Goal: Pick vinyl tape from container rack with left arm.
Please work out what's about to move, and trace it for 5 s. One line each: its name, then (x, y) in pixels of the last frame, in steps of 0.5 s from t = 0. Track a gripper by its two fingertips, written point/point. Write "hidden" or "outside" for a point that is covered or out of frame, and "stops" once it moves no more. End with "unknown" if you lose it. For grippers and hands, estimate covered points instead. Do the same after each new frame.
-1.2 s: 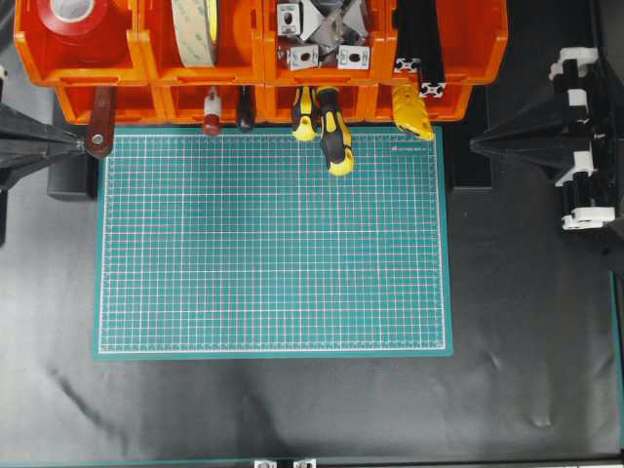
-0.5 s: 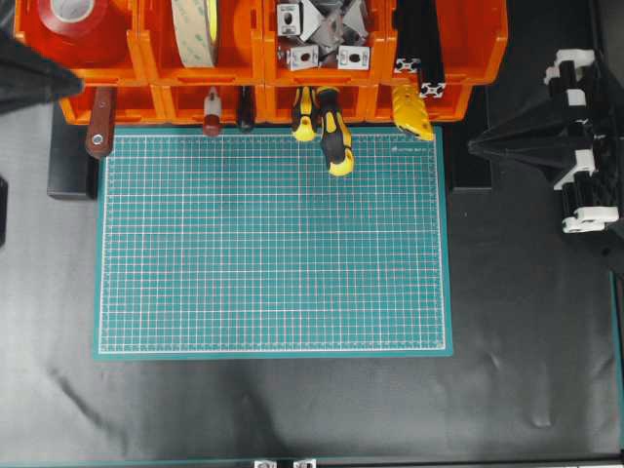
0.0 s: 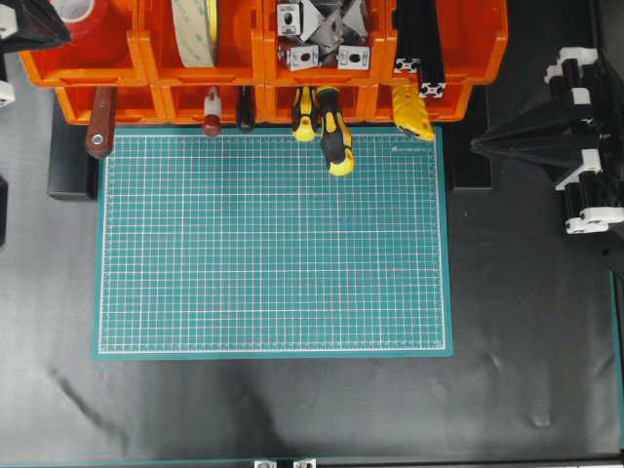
red vinyl tape roll: (73, 11) (72, 11) (71, 11) (73, 11) (74, 10) hidden hidden (196, 194) hidden hidden hidden
robot's left gripper: (70, 33)/(72, 41) (75, 8)/(74, 53) outside/(91, 67) outside/(89, 77) outside/(89, 72) (86, 19)/(86, 44) outside/(88, 26) (193, 210)/(186, 238) (258, 259)/(253, 280) (263, 269)/(259, 287) (270, 248)/(257, 309)
robot's right gripper: (486, 147)/(484, 135) (488, 161)/(486, 148) (487, 172)/(484, 159) stops

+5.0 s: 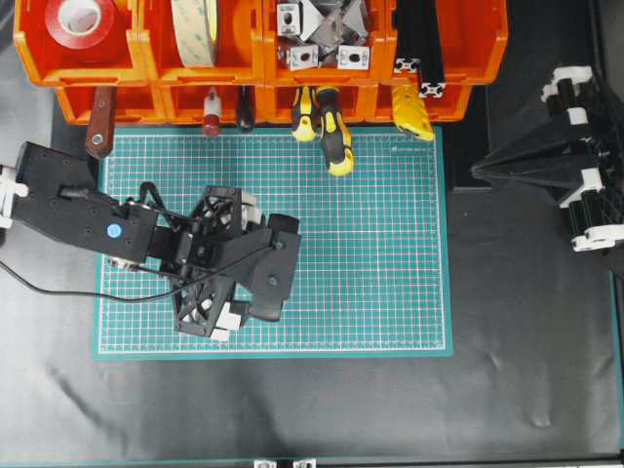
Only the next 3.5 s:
robot's left gripper: (269, 248)/(257, 308) (266, 234)/(256, 306) (145, 174)/(123, 266) outside (4, 117)/outside (6, 117)/outside (27, 129)/(3, 214) (33, 132)/(11, 216)
robot's right gripper: (485, 173)/(483, 161) (485, 173)/(483, 161) (487, 173)/(484, 160) (487, 173)/(484, 160) (495, 169)/(493, 156) (515, 171)/(513, 157) (502, 178)/(500, 165) (501, 179)/(499, 165)

